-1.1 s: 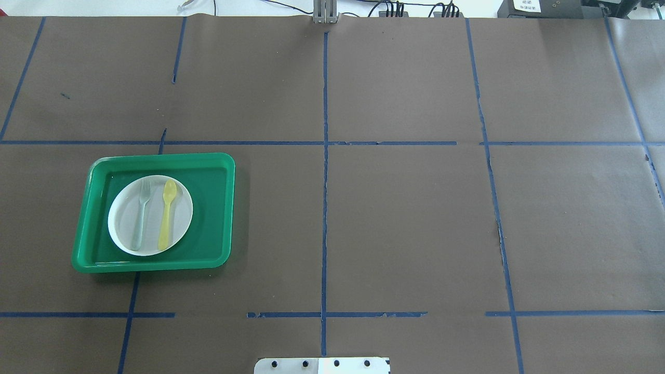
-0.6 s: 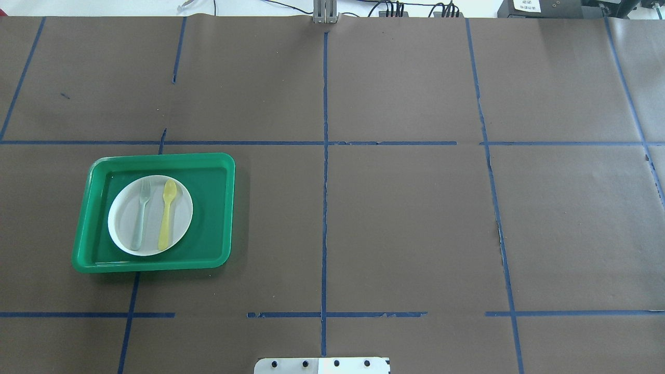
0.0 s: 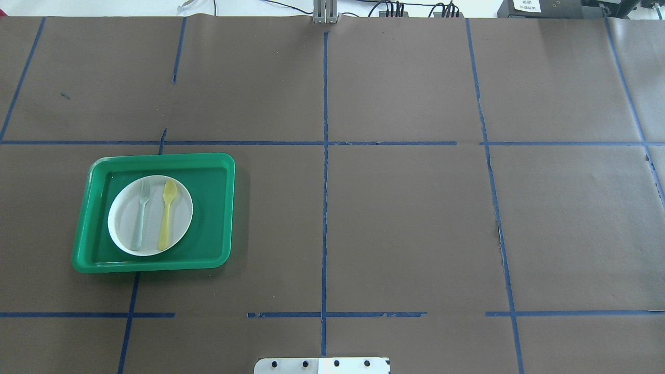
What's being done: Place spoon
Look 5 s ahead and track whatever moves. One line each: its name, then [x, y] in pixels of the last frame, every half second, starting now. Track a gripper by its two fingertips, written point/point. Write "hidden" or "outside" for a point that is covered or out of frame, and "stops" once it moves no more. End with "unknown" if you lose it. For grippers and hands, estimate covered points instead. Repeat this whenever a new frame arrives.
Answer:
yellow plastic spoon: [167, 214] [167, 214] [167, 214] [167, 214] [167, 214] [167, 214] [167, 212] [167, 208] [176, 203] [198, 202] [205, 206]
robot's left gripper: outside [48, 155]/[89, 162] [122, 186]/[160, 189] [146, 203]/[182, 206] [160, 209]/[174, 210] [158, 210]/[172, 211] [159, 211]/[172, 212] [161, 209]/[167, 209] [172, 201]/[178, 201] [196, 199]/[202, 199] [180, 196]/[213, 193]

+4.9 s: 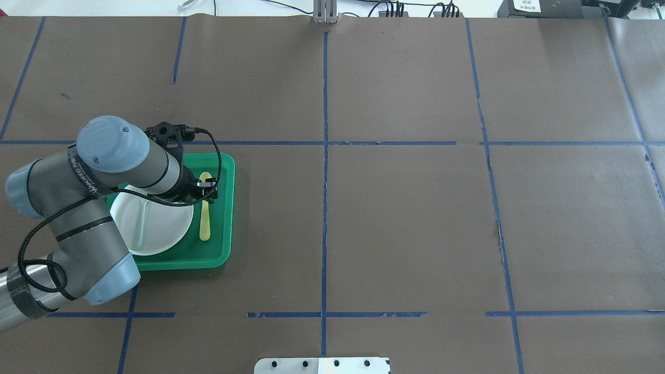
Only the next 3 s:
robot's left gripper: [188, 199]/[212, 197] [145, 178]/[185, 175] [20, 137]/[62, 146] outside outside outside outside

